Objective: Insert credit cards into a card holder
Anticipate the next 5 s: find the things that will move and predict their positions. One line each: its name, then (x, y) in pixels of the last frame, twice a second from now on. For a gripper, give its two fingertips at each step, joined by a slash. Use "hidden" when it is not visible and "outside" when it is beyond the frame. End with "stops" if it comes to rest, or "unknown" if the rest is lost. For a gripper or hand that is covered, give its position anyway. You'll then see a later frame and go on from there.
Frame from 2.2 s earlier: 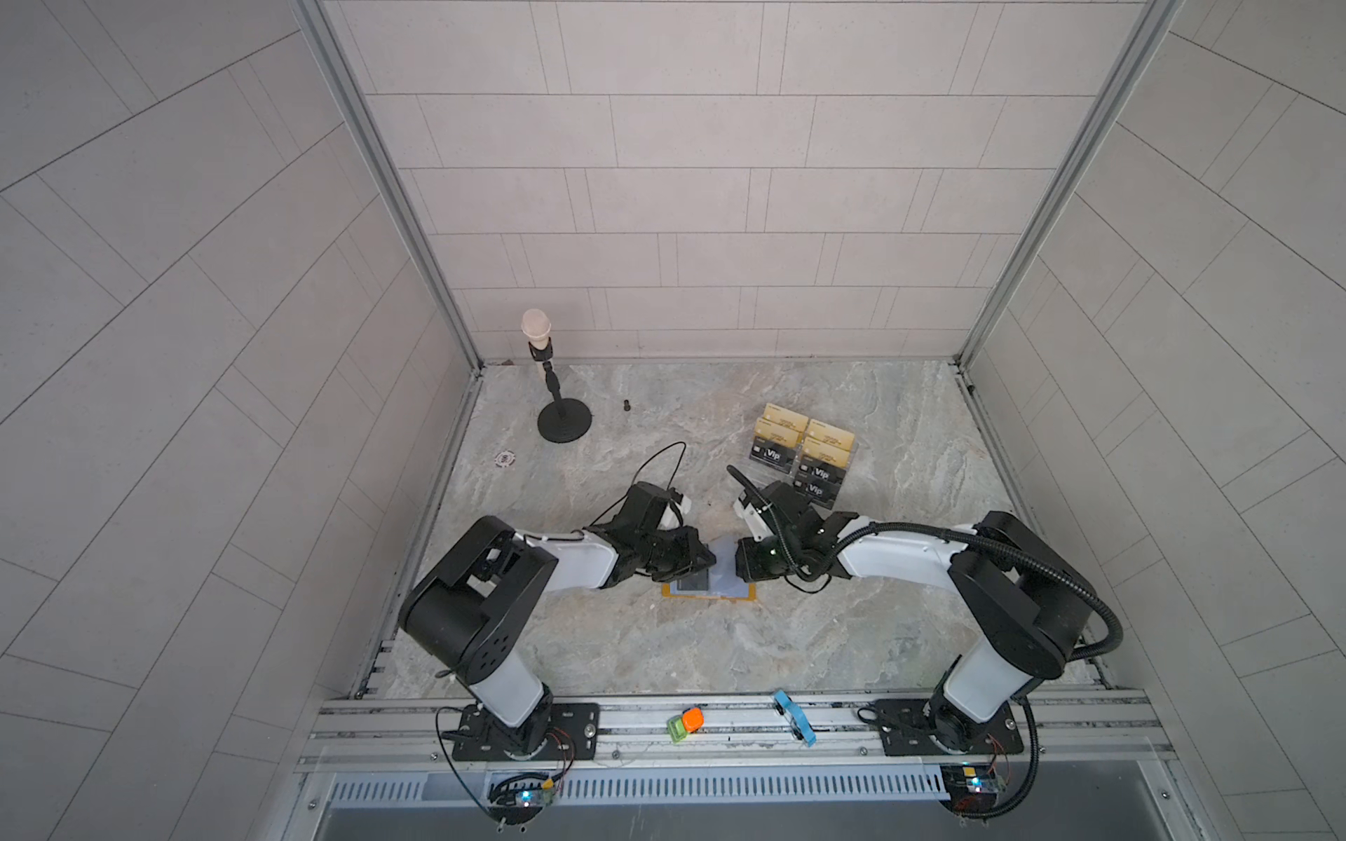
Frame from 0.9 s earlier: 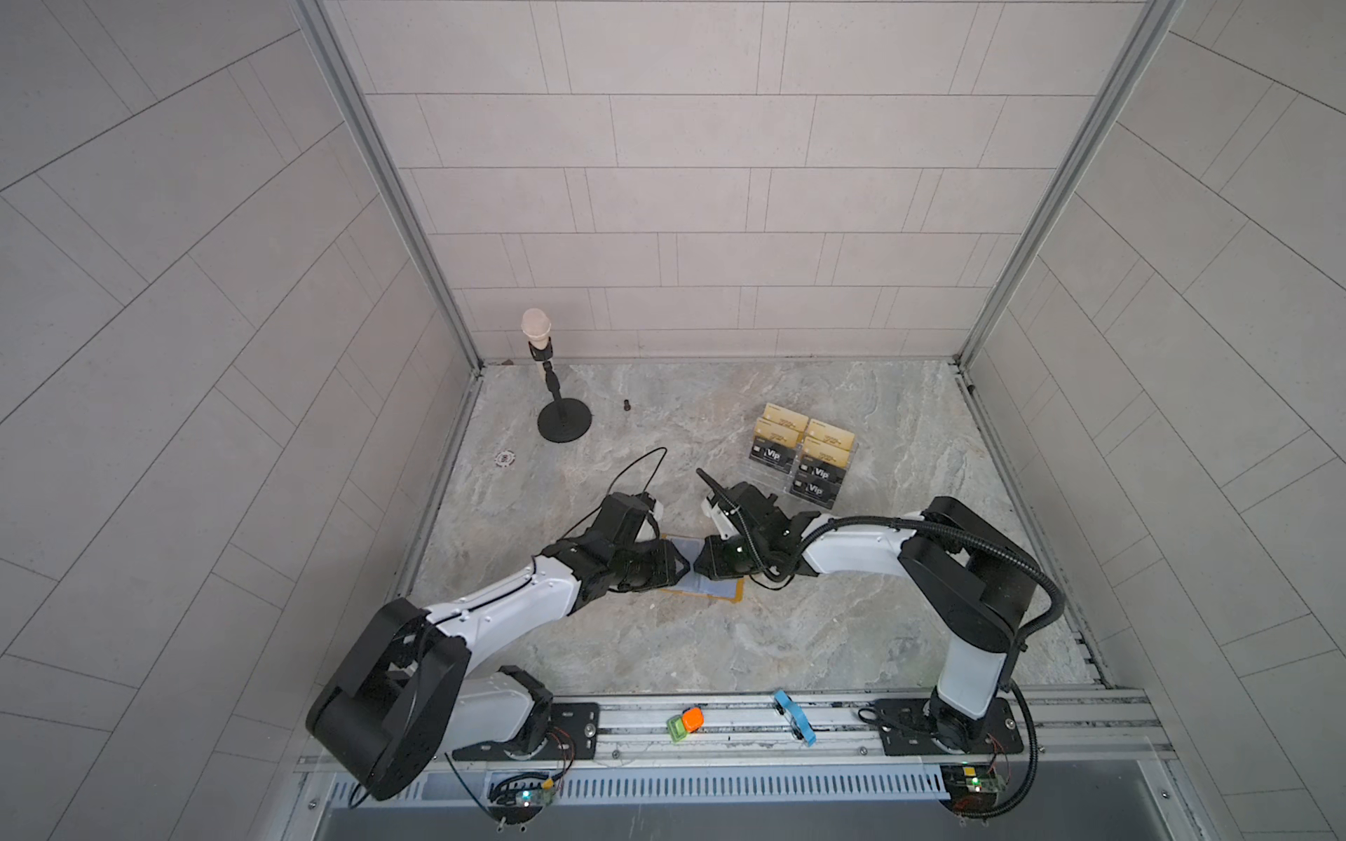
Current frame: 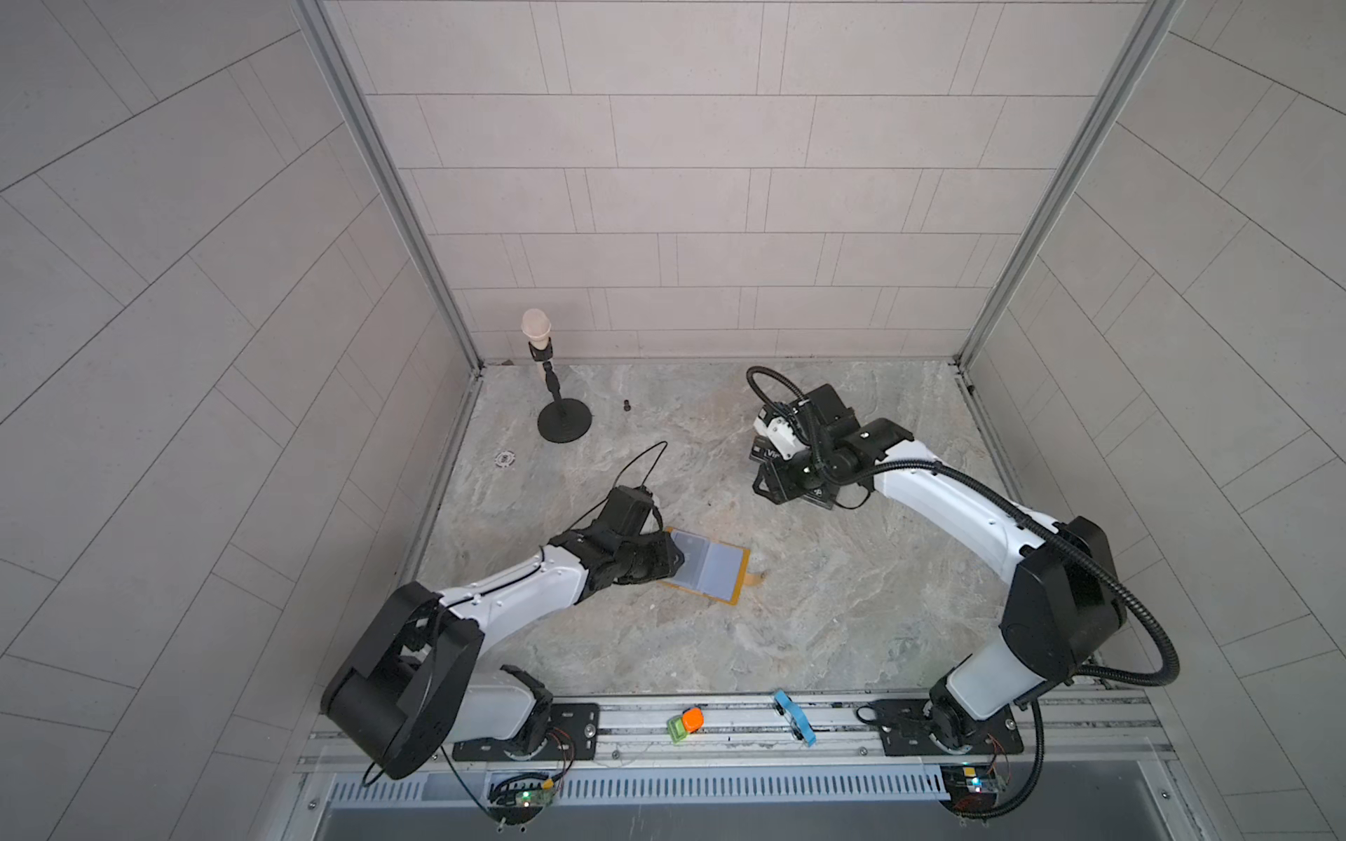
black credit card: hidden (814, 490) (814, 490) (814, 490) (814, 490) (814, 490) (814, 490) (814, 488) (812, 488) (805, 487) (755, 531)
right gripper: (753, 486)/(768, 498) (805, 469)/(818, 477) (804, 472)/(817, 480) (803, 475)/(816, 484) (805, 477)/(817, 485) (806, 478)/(818, 485) (808, 479)/(816, 484) (810, 479)/(816, 484) (808, 477)/(814, 481) (799, 474)/(805, 479) (762, 522)/(766, 529)

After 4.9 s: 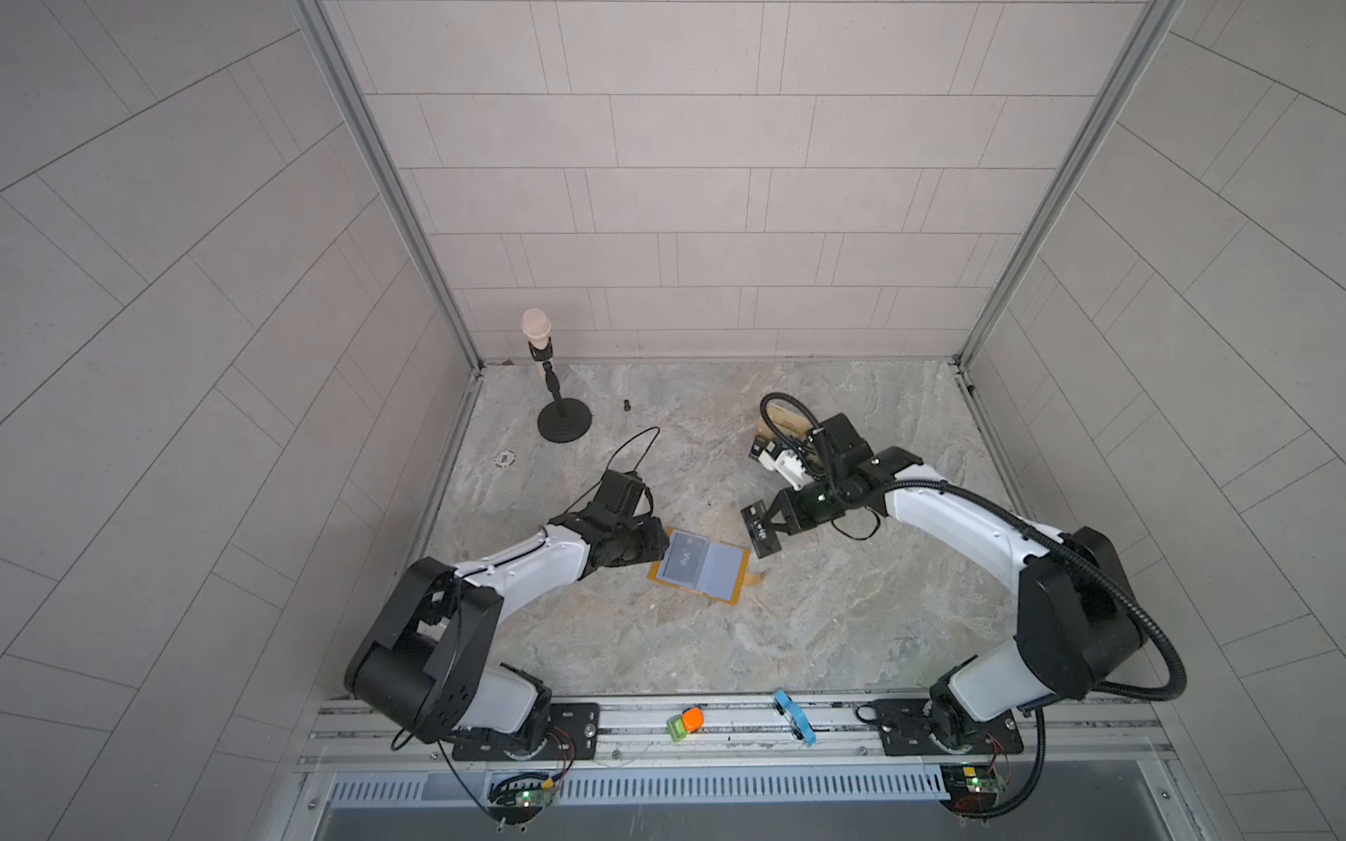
black credit card: (759, 528) (737, 542) (726, 547) (720, 551) stops
left gripper: (669, 540)/(665, 551) (674, 563)/(670, 573) (671, 574)/(667, 584) (687, 573)/(682, 583) stops
right gripper: (765, 519)/(770, 526) (746, 534)/(749, 540) (734, 536)/(736, 542) (729, 540)/(731, 546) stops

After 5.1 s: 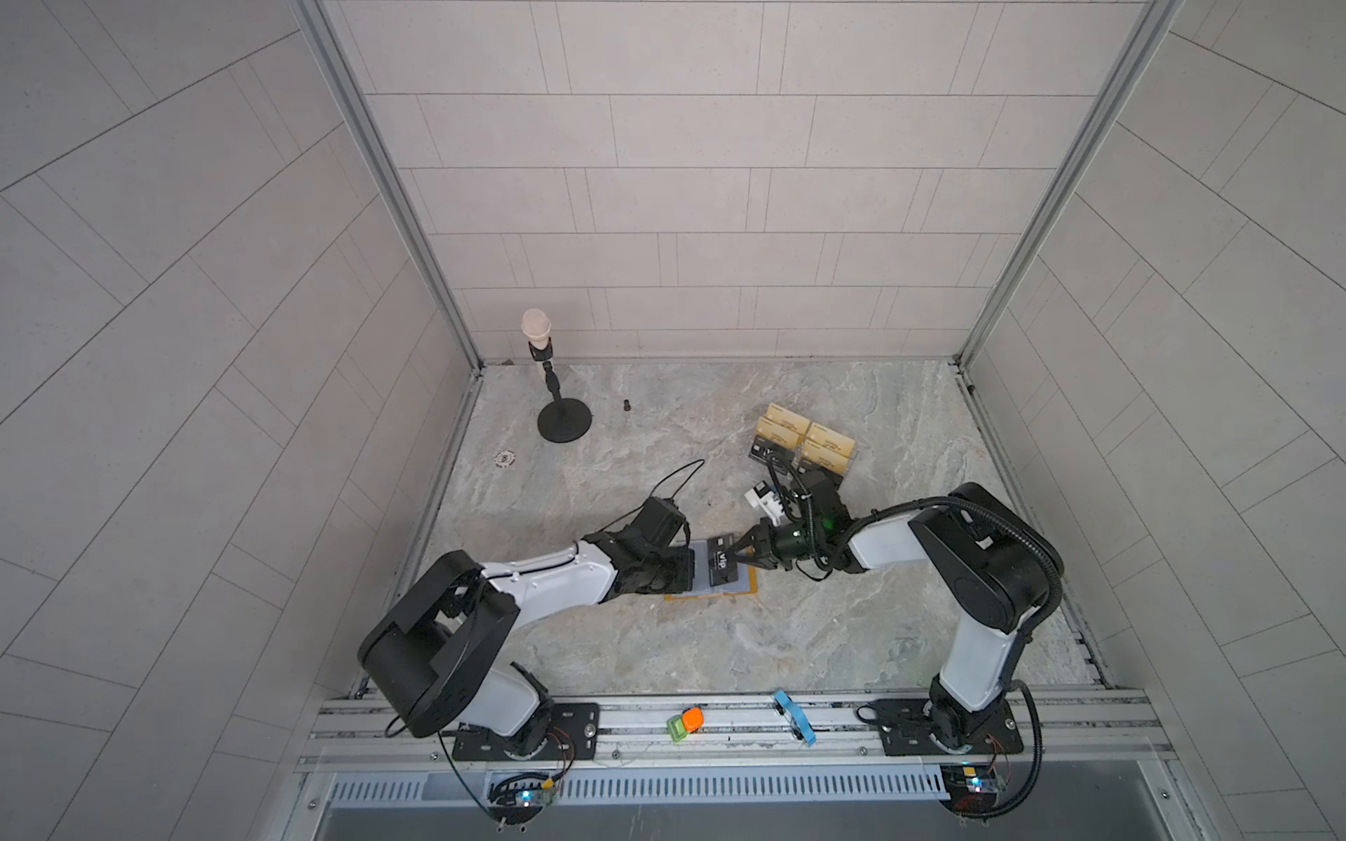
right gripper: (728, 549)/(730, 555) (723, 551)/(726, 557) (721, 553)/(723, 559) (720, 555)/(722, 561) (718, 557)/(720, 563) (714, 561)/(718, 567) (710, 563)/(714, 569) (705, 570)/(710, 576) (697, 574)/(704, 580) (690, 574)/(696, 580) (686, 572)/(692, 578)

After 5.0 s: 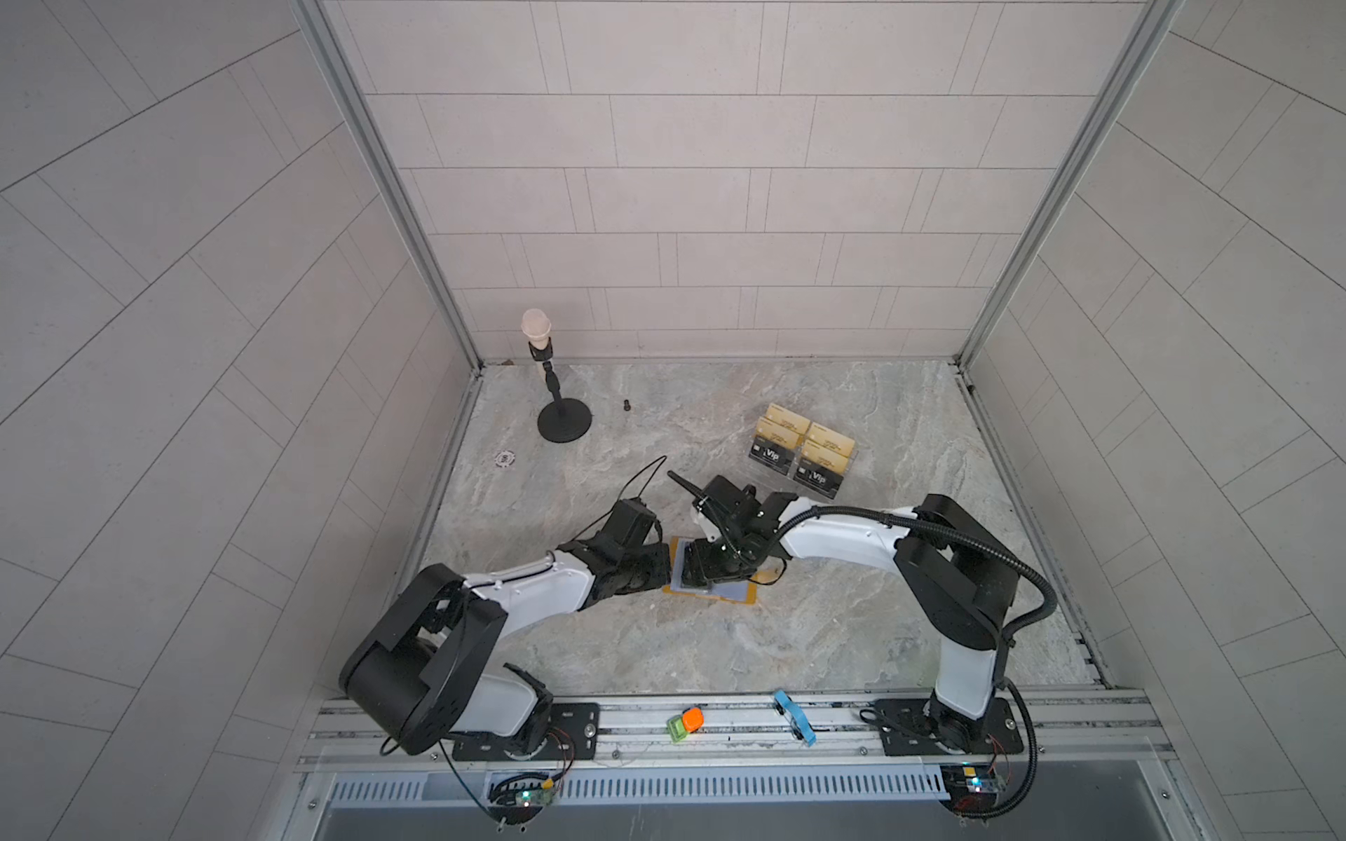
left gripper: (671, 572)/(667, 582) (671, 572)/(667, 582) (670, 572)/(666, 583) (669, 574)/(665, 584) (689, 565)/(684, 575) (715, 553)/(709, 564) (729, 550)/(722, 561) stops
right gripper: (686, 572)/(692, 578) (688, 572)/(694, 578) (687, 570)/(694, 577) (686, 572)/(692, 578) (705, 570)/(711, 577) (728, 569)/(735, 577) stops

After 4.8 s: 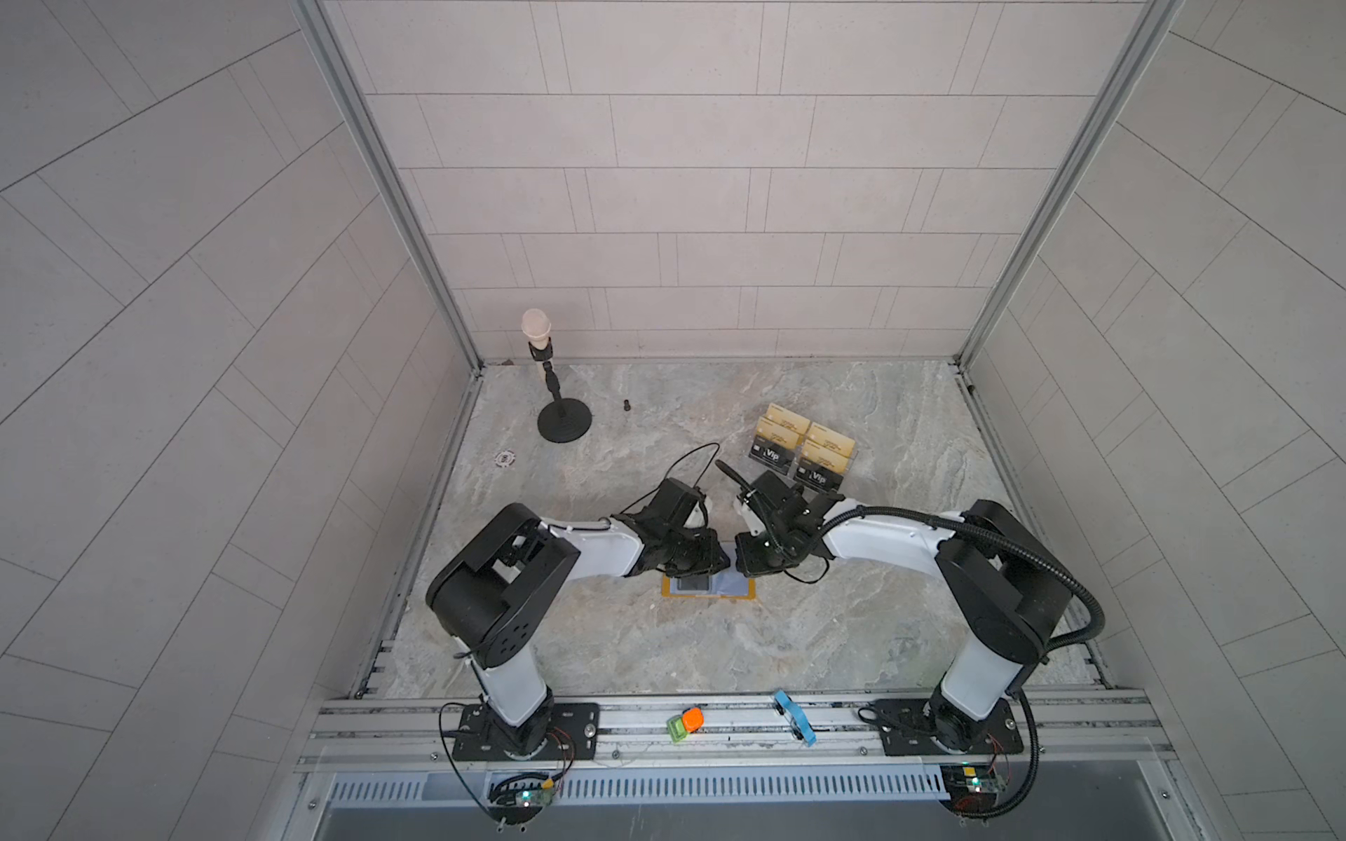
left gripper: (732, 559)/(726, 568) (726, 557)/(720, 566) (722, 554)/(715, 563) (716, 554)/(711, 562) (699, 545)/(694, 555) (683, 546)/(677, 556) (677, 554)/(673, 565) (694, 559)/(688, 569) stops
right gripper: (738, 568)/(744, 576) (739, 563)/(745, 571) (740, 554)/(747, 563) (734, 559)/(740, 568) (716, 562)/(724, 571) (703, 560)/(713, 571) (705, 552)/(716, 563) (752, 505)/(766, 517) (802, 469)/(816, 480) (805, 458)/(820, 468) (808, 457)/(822, 468)

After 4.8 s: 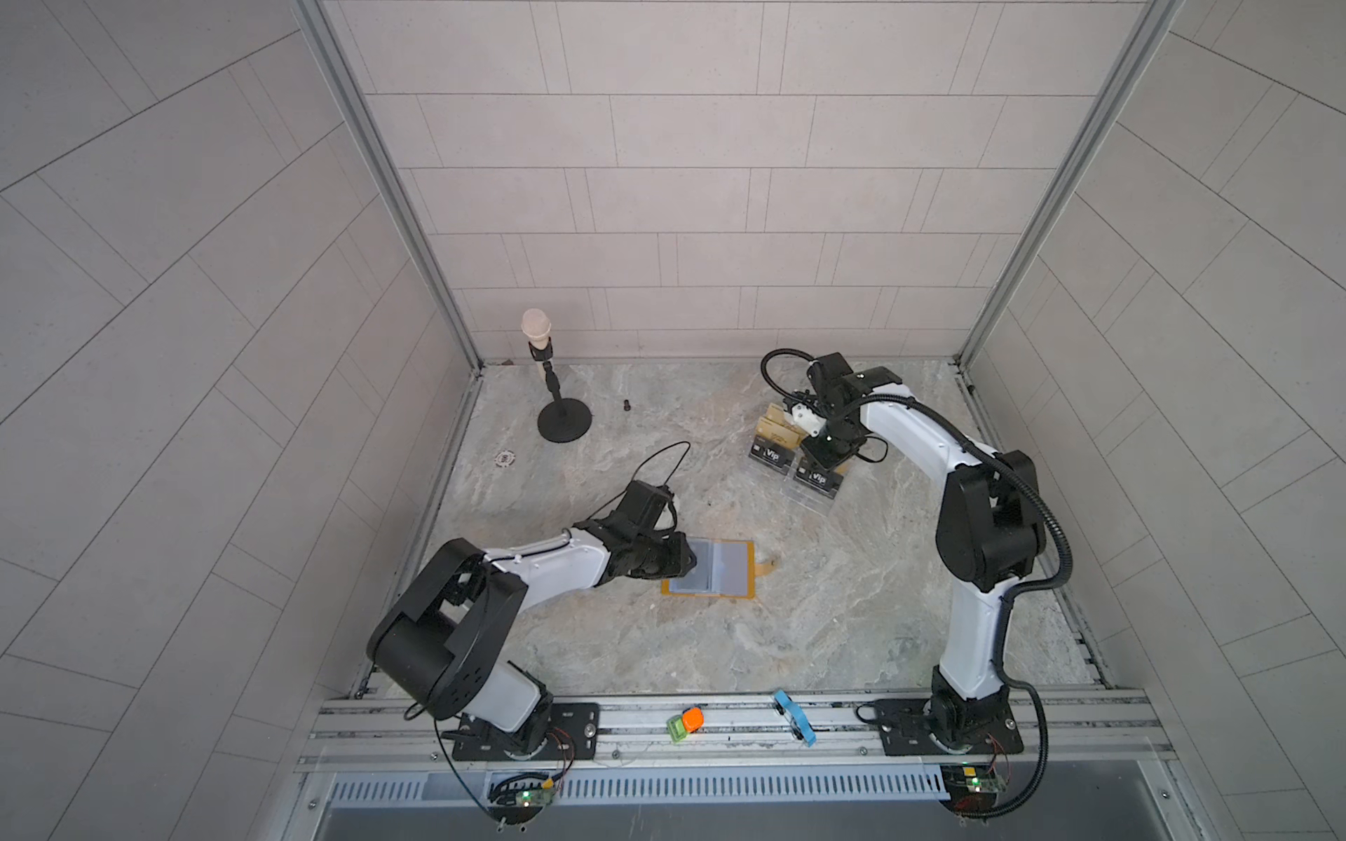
black credit card: (818, 477) (818, 477) (818, 477) (818, 477) (818, 477) (818, 476) (818, 475) (815, 469) (799, 468) (767, 502) (734, 537)
right gripper: (808, 456)/(822, 467) (808, 458)/(822, 469) (808, 462)/(821, 472) (809, 463)/(820, 472) (811, 464)/(820, 471) (813, 466)/(820, 471) (814, 467)/(820, 471) (812, 460)/(819, 465) (800, 458)/(806, 464) (771, 496)/(775, 502) (741, 534)/(744, 540)

